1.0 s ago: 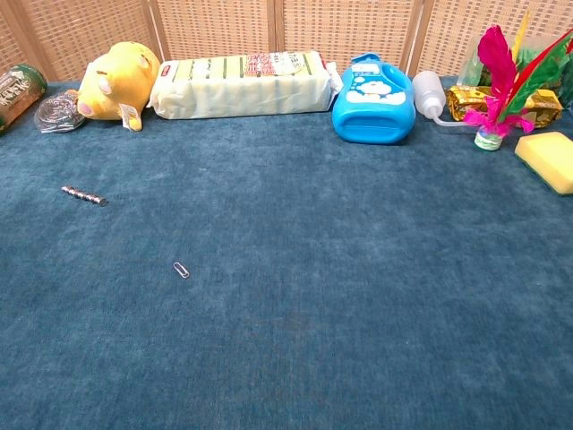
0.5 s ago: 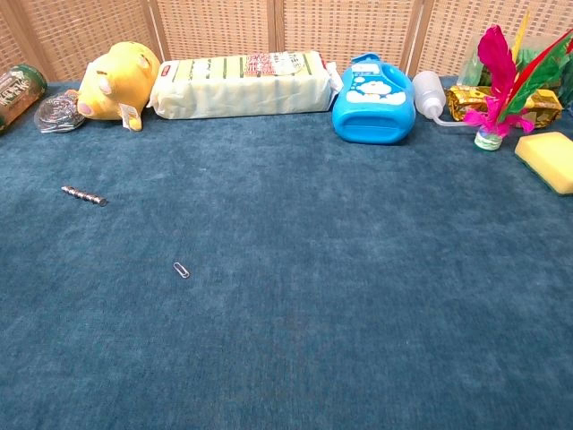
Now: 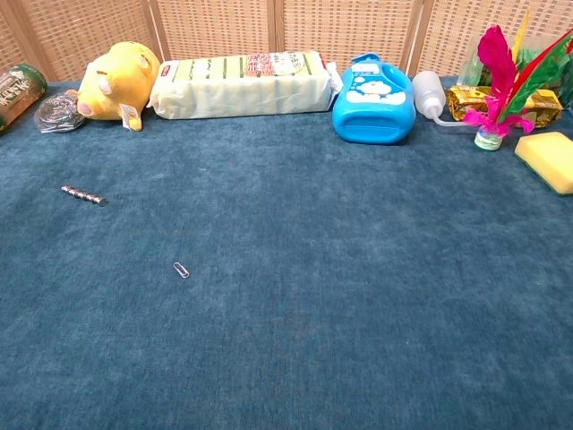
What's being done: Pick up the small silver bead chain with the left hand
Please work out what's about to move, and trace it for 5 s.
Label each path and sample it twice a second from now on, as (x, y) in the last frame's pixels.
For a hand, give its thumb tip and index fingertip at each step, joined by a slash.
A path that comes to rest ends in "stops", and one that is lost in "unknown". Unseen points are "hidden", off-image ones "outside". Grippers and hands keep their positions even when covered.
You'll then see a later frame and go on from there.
small silver bead chain: (84, 195) (84, 195) (84, 195) (84, 195) (84, 195) (84, 195) (85, 195) (85, 195) (86, 191) (95, 168) (115, 157)
left robot hand: outside (17, 190)/(41, 162) (41, 195)/(60, 175) (56, 196)/(68, 180) (65, 198)/(78, 183) (70, 195)/(79, 185) (67, 191)/(75, 183) (69, 193)/(75, 186) (69, 185)/(75, 178) (79, 155)/(86, 147) (101, 141)/(111, 133)

